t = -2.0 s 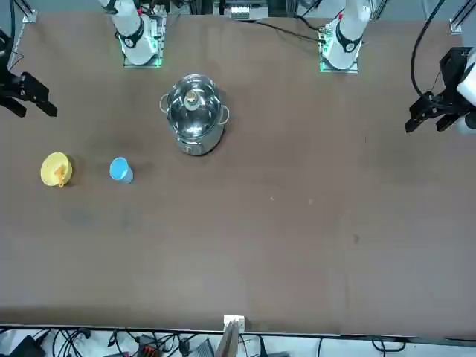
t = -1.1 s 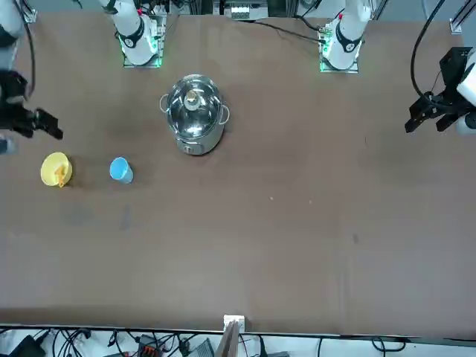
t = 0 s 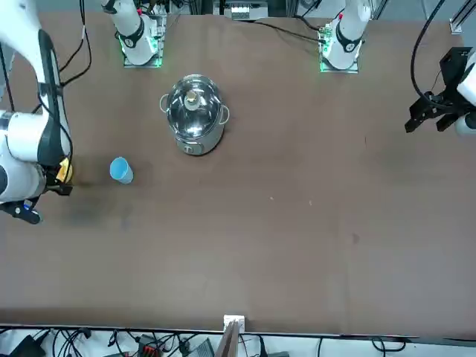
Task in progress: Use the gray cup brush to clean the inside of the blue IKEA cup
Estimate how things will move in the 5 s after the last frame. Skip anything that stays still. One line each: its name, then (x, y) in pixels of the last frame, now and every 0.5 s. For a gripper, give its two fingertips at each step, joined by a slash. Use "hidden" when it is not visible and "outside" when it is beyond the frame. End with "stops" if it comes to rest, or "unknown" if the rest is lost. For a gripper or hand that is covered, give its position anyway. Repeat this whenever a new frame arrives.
orange-handled cup brush: (60, 175) (60, 175) hidden hidden hidden hidden hidden hidden hidden hidden (75, 162)
left gripper: (71, 190)/(54, 184) (70, 195)/(57, 186) (74, 193)/(61, 185) (72, 188)/(59, 182) (69, 186)/(59, 182) (65, 184)/(61, 182) (63, 185)/(59, 183) (58, 192)/(54, 190) (43, 192)/(39, 191) (47, 177)/(43, 179) (71, 161)/(69, 166)

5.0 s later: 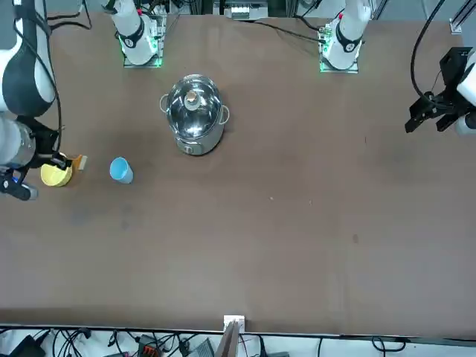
orange-handled cup brush: (75, 162) (90, 166) (106, 172) (110, 168) (113, 164) (115, 163) (117, 167) (121, 165) (119, 161) (113, 164) (112, 171)
left gripper: (71, 161)/(69, 166) (87, 163)/(85, 167) (103, 168)/(101, 173) (107, 165)/(104, 169) (110, 161)/(108, 165) (111, 160)/(109, 164) (114, 164)/(112, 169) (120, 162)/(118, 166) (117, 158)/(115, 163) (110, 161)/(108, 165) (110, 168)/(108, 172)

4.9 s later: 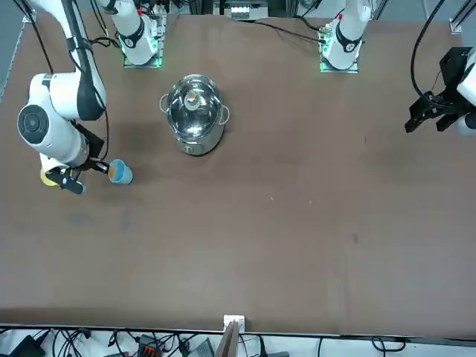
orange-handled cup brush: (112, 171) (113, 170) (115, 169) (116, 167) (117, 172) (117, 174) (117, 171) (117, 169) (113, 170) (101, 171) (83, 168)
left gripper: (109, 168)/(107, 173) (111, 167)/(109, 172) (113, 166)/(111, 171) (115, 165)/(112, 170) (116, 171)/(113, 176) (116, 172)/(113, 177) (116, 170)/(113, 175) (117, 168)/(114, 173) (113, 171)/(109, 175) (100, 173)/(96, 177) (83, 170)/(79, 175)

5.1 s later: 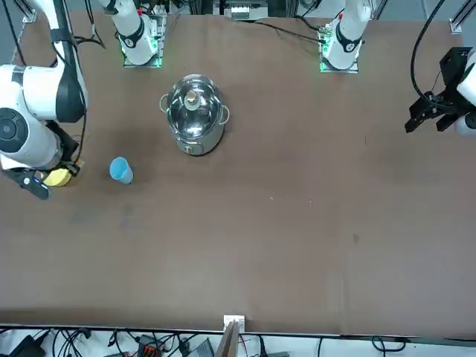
orange-handled cup brush: (78, 167) hidden hidden hidden hidden hidden (62, 173) hidden hidden hidden (62, 173)
left gripper: (79, 170)/(75, 175) (65, 169)/(62, 173) (64, 166)/(61, 171) (64, 165)/(61, 169) (65, 165)/(62, 170) (70, 168)/(62, 171) (76, 172)/(64, 173) (85, 178)/(71, 177) (88, 178)/(72, 176) (75, 166)/(53, 164) (61, 154)/(34, 152)

